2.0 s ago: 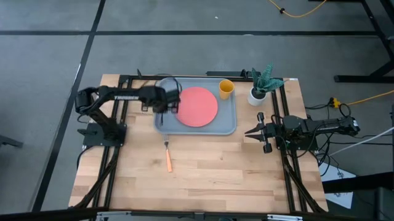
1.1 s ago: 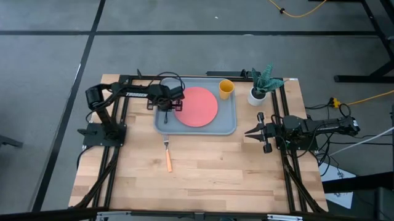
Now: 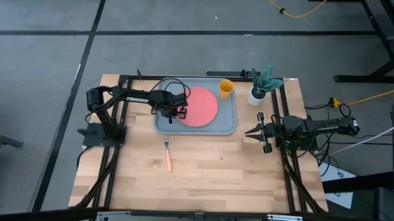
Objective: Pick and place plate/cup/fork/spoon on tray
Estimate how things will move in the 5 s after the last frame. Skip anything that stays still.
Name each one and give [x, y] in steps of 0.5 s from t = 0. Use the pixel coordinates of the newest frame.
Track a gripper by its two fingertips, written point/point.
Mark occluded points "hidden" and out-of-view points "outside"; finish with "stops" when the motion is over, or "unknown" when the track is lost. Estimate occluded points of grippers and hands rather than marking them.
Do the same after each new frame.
robot's left gripper: [173, 115]/[173, 115] [175, 119]/[175, 119] [174, 120]/[174, 120] [172, 120]/[173, 120] [171, 121]/[172, 121] [170, 121]/[170, 121] [180, 120]/[180, 120] [174, 121]/[175, 121] [173, 122]/[173, 122] [172, 119]/[172, 119] [164, 113]/[164, 113]

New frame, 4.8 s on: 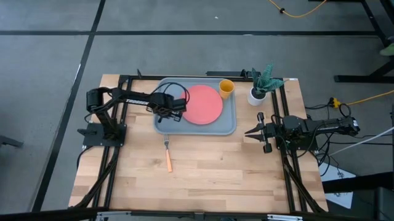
robot's left gripper: [166, 113]/[166, 113] [164, 115]/[164, 115] [165, 119]/[165, 119] [165, 121]/[166, 121] [162, 119]/[162, 119] stops

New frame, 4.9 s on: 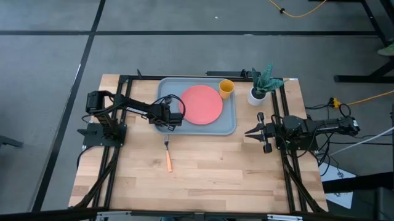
robot's left gripper: [160, 120]/[160, 120] [163, 120]/[163, 120] [165, 120]/[166, 120] [167, 120]/[168, 121] [170, 120]/[170, 121] [173, 120]/[173, 120] [175, 128]/[176, 128] [173, 145]/[173, 145] [169, 153]/[172, 153] stops

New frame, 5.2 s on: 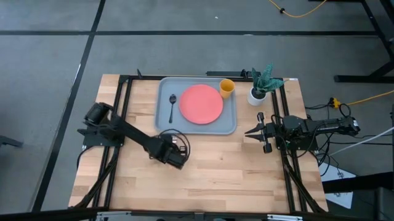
fork with orange handle: hidden [175, 158] [175, 158] [175, 158] [175, 158] [177, 163] hidden [171, 100] [169, 102] [166, 106] [166, 109]
robot's left gripper: [172, 151]/[173, 151] [169, 134]/[169, 134] [173, 147]/[175, 147] [173, 155]/[177, 156] [176, 160]/[180, 162] [180, 169]/[182, 169] [174, 145]/[176, 146] [171, 107]/[172, 107] [167, 106]/[169, 107] [167, 108]/[168, 108] [165, 110]/[168, 110]

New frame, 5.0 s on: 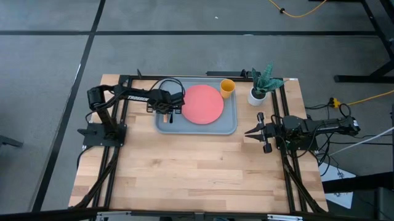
robot's left gripper: [165, 110]/[168, 110] [166, 110]/[169, 110] [166, 109]/[169, 109] [170, 122]/[173, 122] [162, 126]/[164, 129] [163, 133]/[164, 136] [161, 134]/[161, 137] [160, 131]/[160, 134] stops

